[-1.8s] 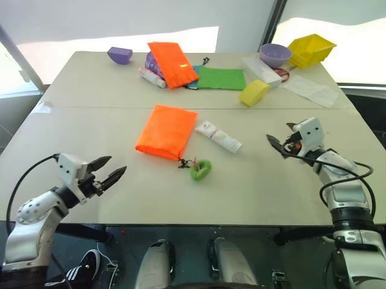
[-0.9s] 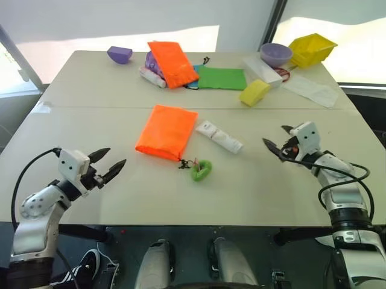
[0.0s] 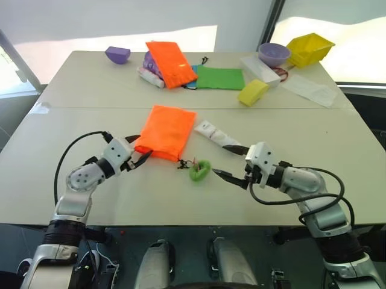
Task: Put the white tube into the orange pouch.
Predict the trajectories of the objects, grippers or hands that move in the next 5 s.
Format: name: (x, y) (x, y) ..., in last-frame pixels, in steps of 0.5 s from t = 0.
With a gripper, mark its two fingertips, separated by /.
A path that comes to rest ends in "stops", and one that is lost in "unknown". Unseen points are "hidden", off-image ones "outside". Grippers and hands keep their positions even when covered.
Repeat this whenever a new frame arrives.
orange drawstring pouch: (167, 132) (167, 133) (168, 134) (169, 135) (169, 135) (169, 135) (169, 135) (170, 134) (168, 134) (159, 131) (152, 129)
white tube: (219, 137) (219, 137) (219, 137) (219, 137) (218, 137) (203, 155) (192, 164) (190, 160) (182, 154) (170, 147) (162, 144)
green fuzzy ring: (201, 170) (201, 170) (201, 170) (201, 170) (201, 170) (201, 170) (200, 170) (197, 169) (194, 167) (189, 163) (185, 160)
left gripper: (141, 135)/(153, 151) (141, 137)/(145, 147) (143, 140)/(145, 147) (147, 144)/(149, 150) (149, 147)/(151, 151) (149, 147)/(151, 152) (150, 148)/(152, 152) (156, 151)/(159, 153) (158, 152)/(161, 153) (154, 150)/(157, 151) (151, 148)/(154, 150)
right gripper: (222, 147)/(212, 169) (221, 143)/(210, 166) (226, 141)/(214, 160) (234, 139)/(221, 154) (237, 141)/(226, 151) (227, 158)/(217, 170) (216, 165)/(206, 178) (210, 164)/(200, 174) (197, 158)/(188, 166) (182, 151)/(175, 158) (176, 148)/(170, 155)

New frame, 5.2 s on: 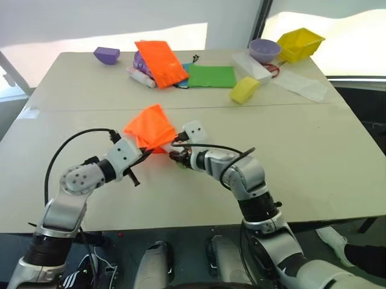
orange drawstring pouch: (151, 129) (144, 129) (145, 139) (144, 139) (145, 140) (148, 142) (146, 141) (141, 143) (141, 141) (144, 142) (141, 144)
white tube: (160, 143) (155, 144) (171, 152) (182, 156) (182, 156) (183, 158) (161, 152) hidden hidden (144, 151) (142, 151)
green fuzzy ring: (185, 160) (182, 160) (195, 169) (197, 170) (197, 168) (197, 166) hidden hidden hidden (182, 166) (185, 166)
left gripper: (150, 148)/(153, 150) (151, 149)/(154, 151) (140, 146)/(143, 149) (142, 151)/(146, 152) (150, 157)/(153, 159) (153, 161)/(156, 162) (154, 159)/(157, 160) (156, 161)/(158, 162) (154, 164)/(157, 165) (154, 164)/(157, 166) (141, 169)/(144, 170)
right gripper: (176, 148)/(169, 155) (171, 148)/(163, 154) (189, 154)/(182, 163) (204, 152)/(197, 166) (205, 155)/(197, 167) (203, 159)/(194, 170) (179, 154)/(171, 163) (159, 153)/(153, 160) (158, 149)/(151, 164) (170, 152)/(160, 174) (195, 150)/(186, 173)

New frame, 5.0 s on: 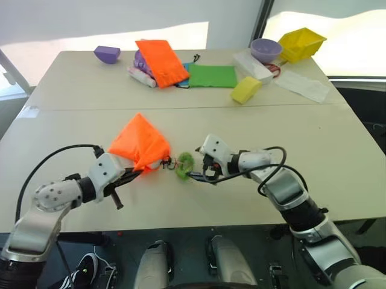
white tube: (142, 151) (141, 151) (136, 153) (133, 154) hidden hidden hidden hidden hidden hidden hidden
green fuzzy ring: (185, 166) (179, 169) (186, 160) (191, 155) (192, 157) (194, 152) (194, 150) (194, 148) (193, 145) (192, 142) (192, 141)
left gripper: (141, 169)/(144, 170) (136, 170)/(138, 171) (121, 172)/(123, 174) (121, 169)/(125, 173) (135, 158)/(142, 168) (171, 144)/(177, 156) (181, 147)/(186, 158) (179, 153)/(183, 163) (178, 153)/(181, 161) (179, 154)/(181, 159) (177, 153)/(179, 157)
right gripper: (195, 150)/(186, 173) (181, 156)/(173, 181) (188, 159)/(184, 169) (193, 158)/(191, 162) (192, 161)/(190, 165) (195, 158)/(192, 161) (194, 155)/(191, 158) (194, 153)/(192, 156) (194, 150)/(191, 153) (193, 148)/(191, 151) (194, 147)/(191, 150)

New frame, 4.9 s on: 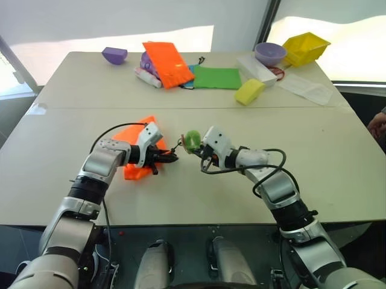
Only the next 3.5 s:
green fuzzy ring: (192, 141) (192, 141) (192, 141) (192, 141) (192, 140) (203, 132) (210, 125) (205, 146)
left gripper: (176, 154)/(179, 158) (180, 150)/(182, 154) (179, 145)/(181, 149) (179, 145)/(180, 149) (178, 149)/(180, 153) (163, 161)/(165, 166) (157, 168)/(159, 173) (153, 145)/(161, 161)
right gripper: (194, 148)/(191, 151) (194, 147)/(191, 150) (194, 147)/(191, 150) (193, 147)/(191, 150) (194, 147)/(192, 150) (206, 134)/(204, 137) (215, 126)/(212, 129) (221, 136)/(211, 152)

